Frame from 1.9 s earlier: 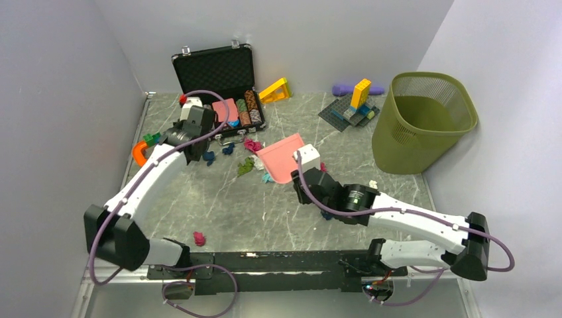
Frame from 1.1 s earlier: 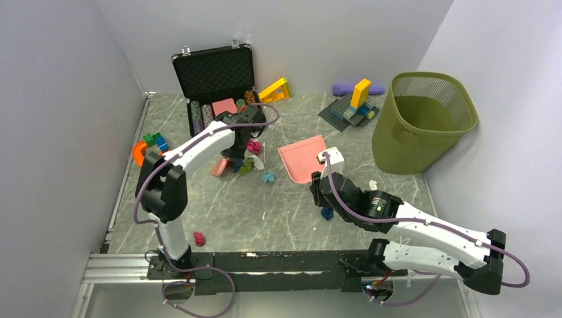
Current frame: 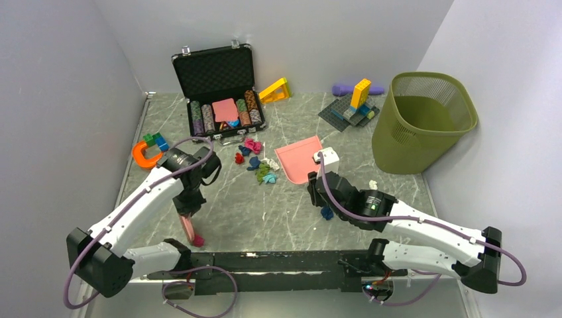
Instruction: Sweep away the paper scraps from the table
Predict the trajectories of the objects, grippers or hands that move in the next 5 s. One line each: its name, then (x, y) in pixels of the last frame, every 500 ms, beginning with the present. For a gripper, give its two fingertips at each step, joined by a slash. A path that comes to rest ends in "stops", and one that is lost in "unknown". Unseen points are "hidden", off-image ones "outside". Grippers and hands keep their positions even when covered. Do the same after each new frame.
pink dustpan: (300, 161) (299, 162) (299, 164) (319, 154) (360, 127) (379, 118) (399, 109) (391, 114) (381, 120) (371, 121) (361, 122)
pink hand brush: (187, 226) (212, 198) (229, 168) (230, 139) (280, 134) (328, 157) (375, 181) (339, 176) (304, 172) (303, 180) (301, 188)
small magenta paper scrap: (198, 240) (225, 228) (249, 214) (243, 215) stops
light blue paper scrap: hidden hidden hidden (321, 182) (321, 182) (321, 182) (321, 182) (307, 179) (294, 177) hidden hidden
pink paper scrap: hidden hidden hidden hidden (321, 167) (321, 167) (321, 167) hidden hidden hidden (306, 163)
black paper scrap: hidden hidden hidden (330, 192) (330, 192) (330, 192) (330, 192) (312, 188) (296, 184) hidden hidden
robot's left gripper: (188, 216)/(189, 215) (226, 195)/(227, 195) (224, 161)/(225, 161) (221, 139)/(222, 139) (272, 134)/(273, 135) (327, 163)/(328, 163) (372, 177)/(373, 177) (328, 179)/(329, 179) (303, 167)/(304, 167) (332, 187)/(333, 187) (298, 186)/(299, 186)
robot's right gripper: (309, 187)/(316, 184) (307, 187)/(314, 185) (308, 188)/(315, 186) (323, 175)/(330, 174) (354, 147)/(362, 149) (380, 136)/(389, 140) (382, 139)/(390, 142) (375, 143)/(383, 147) (369, 149)/(376, 152) (363, 149)/(371, 152) (353, 149)/(361, 151)

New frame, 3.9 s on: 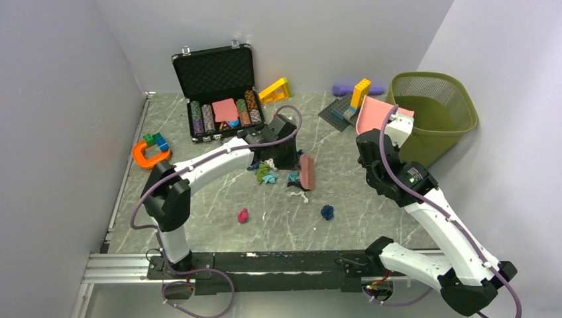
pink dustpan: (383, 119) (373, 121) (362, 122) (356, 126) (353, 129) (350, 133) (345, 141) (336, 149) (325, 161) (309, 186) (307, 216)
pink hand brush: (305, 170) (303, 179) (302, 187) (308, 171) (310, 158) (292, 157) (260, 141) hidden hidden hidden (262, 138)
large magenta paper scrap: hidden hidden hidden hidden (256, 148) (256, 148) hidden hidden hidden (253, 163) (253, 163)
red paper scrap: hidden hidden hidden hidden (239, 158) (239, 158) (239, 158) hidden hidden (231, 168) (231, 168)
dark blue paper scrap: (254, 163) hidden hidden hidden (254, 163) (251, 164) (244, 165) (244, 165) (243, 167) (235, 177) (235, 177)
dark blue paper scrap: hidden hidden hidden hidden (245, 151) (245, 151) hidden hidden hidden (241, 164) (241, 164)
green paper scrap: (262, 172) (262, 172) (262, 172) (262, 172) (262, 172) (258, 173) (249, 177) (249, 177) (249, 177) (249, 183) (249, 183)
white paper scrap: (271, 163) hidden hidden hidden (271, 163) (267, 164) (258, 167) (258, 167) (258, 168) (257, 176) (257, 176)
light blue paper scrap: (270, 178) (270, 178) (270, 178) (270, 178) (270, 178) (260, 186) (237, 206) stops
light blue paper scrap: (294, 177) hidden hidden hidden (290, 175) (280, 178) (257, 186) stops
pink paper scrap: hidden hidden hidden hidden (289, 159) (281, 160) (265, 163) (265, 163) (265, 164) (264, 169) (264, 169)
dark blue paper scrap: (299, 156) hidden hidden hidden (299, 158) hidden (275, 162) stops
pink paper scrap: hidden hidden (306, 163) (306, 163) (306, 163) hidden (272, 171) stops
small green paper scrap: hidden hidden hidden hidden (295, 168) (286, 171) (269, 180) stops
dark blue paper scrap: (327, 212) hidden hidden hidden (284, 199) stops
black paper scrap: (296, 184) hidden hidden hidden (284, 181) (280, 185) (269, 193) stops
white paper scrap: hidden hidden hidden hidden (302, 177) (293, 180) (271, 187) stops
robot's left gripper: (299, 169)/(300, 168) (333, 178)/(333, 178) (306, 192)/(306, 192) (277, 170)/(278, 170) (309, 151)/(310, 151) (280, 159)/(281, 159) (253, 144)/(254, 144) (241, 117)/(242, 118) (262, 146)/(262, 147) (252, 144)/(253, 145) (257, 128)/(257, 129)
robot's right gripper: (369, 149)/(377, 152) (364, 149)/(372, 152) (355, 149)/(362, 151) (347, 153)/(354, 154) (347, 152)/(355, 154) (345, 158)/(353, 159) (342, 162)/(349, 163) (334, 168)/(342, 168) (330, 177)/(338, 176) (319, 202)/(326, 200) (323, 236)/(330, 232)

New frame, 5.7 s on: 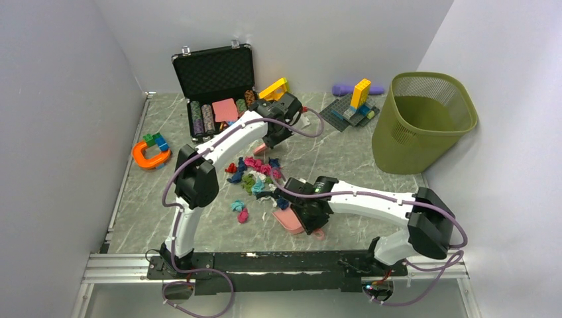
pink dustpan: (292, 221) (287, 205) (285, 195) (285, 189) (286, 164) (333, 124) (382, 84) (417, 78) (418, 73) (423, 66) (367, 70)
pink hand brush: (262, 148) (282, 161) (286, 160) (274, 137) (215, 105) (216, 123) (220, 142) (222, 147) (225, 148) (225, 147) (216, 144)
pink paper scrap: (264, 169) (265, 173) (271, 179) (276, 171) (279, 148) (336, 111) (394, 75) (436, 79) hidden hidden hidden
pink paper scrap: (276, 173) hidden hidden (279, 177) (288, 153) hidden hidden hidden hidden hidden hidden
small green paper scrap: (272, 181) (269, 184) (271, 187) (269, 182) (273, 159) (327, 118) (382, 78) hidden hidden hidden hidden
dark blue paper scrap: (283, 202) (283, 199) (286, 198) (286, 195) (289, 174) (333, 133) (379, 93) hidden hidden hidden hidden
black paper scrap: (269, 193) (268, 192) (273, 198) (274, 191) (278, 168) (326, 123) (375, 79) hidden hidden hidden hidden
white paper scrap: (271, 187) hidden hidden hidden hidden hidden hidden (427, 83) hidden hidden hidden
robot's left gripper: (268, 143)/(268, 144) (279, 158)/(279, 159) (282, 158)/(283, 158) (270, 134)/(271, 135) (207, 111)/(208, 111) (209, 138)/(210, 138) (212, 148)/(213, 148) (214, 151)/(215, 151) (216, 152)/(217, 152) (216, 152)/(216, 152) (208, 150)/(209, 150)
robot's right gripper: (309, 232)/(315, 228) (303, 217)/(309, 214) (297, 209)/(303, 206) (298, 206)/(304, 203) (298, 186)/(305, 184) (326, 135)/(334, 135) (374, 106)/(381, 109) (402, 96)/(403, 103) (400, 87)/(397, 93) (402, 84)/(399, 89) (346, 92)/(350, 95)

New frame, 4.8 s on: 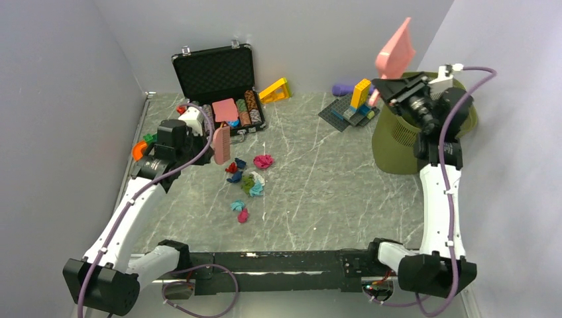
pink dustpan: (394, 55) (311, 102) (296, 155) (286, 201) (284, 216) (277, 210) (273, 202) (274, 193) (281, 173) (296, 135) (334, 92)
pink hand brush: (220, 145) (209, 143) (217, 140) (225, 136) (221, 148) (230, 161) (248, 164) (256, 155) (238, 133) (216, 139) (209, 143)
large magenta paper scrap: (263, 162) (263, 162) (263, 162) (263, 162) (263, 162) (263, 162) (269, 162) stops
dark blue paper scrap: (235, 177) (235, 177) (235, 177) (235, 177) (235, 177) (235, 177) (247, 186) (259, 189) (263, 170) (282, 126) (325, 78)
green paper scrap: (248, 183) (248, 183) (248, 183) (248, 183) (248, 183) (247, 184) (258, 194) (271, 201) (276, 187) (292, 142) (330, 96)
robot's left gripper: (212, 151)/(213, 151) (202, 150)/(203, 150) (209, 147)/(210, 147) (219, 140)/(220, 140) (218, 142)/(219, 143) (227, 154)/(228, 155) (250, 166)/(251, 166) (252, 160)/(253, 160) (220, 133)/(221, 133) (198, 138)/(198, 138) (199, 150)/(200, 150)
robot's right gripper: (373, 81)/(375, 85) (308, 129)/(315, 130) (307, 181)/(313, 178) (306, 218)/(312, 214) (304, 228)/(309, 223) (297, 221)/(302, 217) (289, 213)/(294, 208) (292, 210)/(297, 205) (293, 199)/(298, 195) (295, 165)/(302, 162) (342, 116)/(350, 116)

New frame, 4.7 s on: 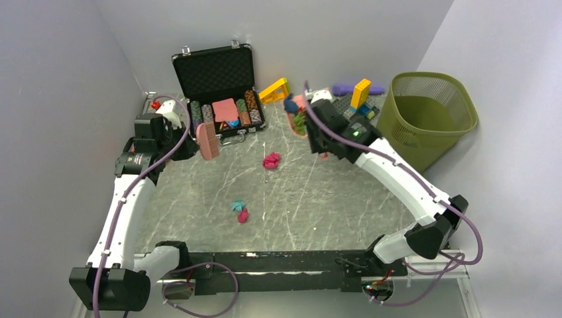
pink dustpan: (303, 117) (362, 70) (404, 70) (421, 75) (430, 69) (431, 69) (430, 69) (429, 62) (393, 52) (320, 83) (300, 151)
pink hand brush: (205, 141) (211, 145) (214, 145) (215, 145) (215, 145) (215, 145) (215, 145) (215, 145) (215, 145) (216, 146) (221, 149)
red paper scrap: hidden (383, 57) (413, 72) hidden hidden hidden hidden hidden hidden hidden hidden
dark blue paper scrap: (291, 105) (356, 52) hidden hidden hidden hidden hidden hidden hidden hidden hidden
green paper scrap: (299, 121) (357, 74) (403, 73) hidden hidden hidden hidden hidden hidden hidden hidden
robot's left gripper: (197, 146)/(198, 146) (202, 152)/(203, 151) (205, 151)/(206, 151) (206, 152)/(207, 152) (206, 152)/(207, 152) (206, 152)/(207, 152) (206, 152)/(207, 152) (206, 152)/(207, 152) (206, 152)/(207, 152) stops
robot's right gripper: (315, 143)/(323, 141) (362, 99)/(370, 101) (404, 89)/(408, 94) (402, 85)/(399, 91) (408, 81)/(403, 84) (408, 80)/(403, 84) (406, 82)/(402, 86) (405, 80)/(401, 84) (386, 67)/(387, 71) (294, 120)/(301, 121) (311, 173)/(318, 170)

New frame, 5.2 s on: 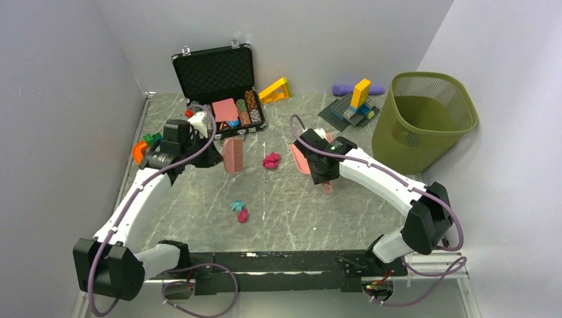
pink dustpan: (312, 156) (324, 155) (329, 156) (323, 158) (320, 159) (318, 160) (310, 171) (297, 208) (295, 231) (282, 224) (275, 209)
pink hand brush: (231, 155) (257, 156) (262, 165) (231, 168) (216, 208) (229, 210) (238, 186) (227, 161) (226, 152) (243, 156) (257, 167)
small magenta paper scrap: (243, 215) (243, 215) (243, 215) (243, 215) (243, 215) (253, 210) (267, 208) (272, 209) (272, 209) (268, 204) (266, 199)
large magenta paper scrap: (272, 161) (271, 161) (259, 168) (250, 173) (250, 173) (250, 173) (250, 172) (250, 170) (249, 170) (251, 171) (258, 182)
light blue paper scrap: (237, 206) (237, 206) (237, 206) (237, 206) (237, 206) (247, 199) (261, 191) (266, 189) stops
robot's left gripper: (221, 158)/(222, 158) (249, 142)/(250, 142) (255, 162)/(256, 162) (223, 167)/(223, 167) (199, 214)/(200, 213) (223, 210)/(223, 210) (234, 180)/(235, 180) (222, 156)/(223, 156) (225, 143)/(226, 143) (240, 149)/(241, 149) (254, 163)/(255, 163)
robot's right gripper: (321, 180)/(327, 178) (330, 179)/(337, 177) (331, 182)/(338, 181) (326, 182)/(333, 181) (323, 182)/(330, 180) (322, 184)/(329, 183) (322, 190)/(329, 188) (315, 227)/(321, 223) (322, 251)/(328, 246) (299, 240)/(305, 236) (292, 223)/(298, 220)

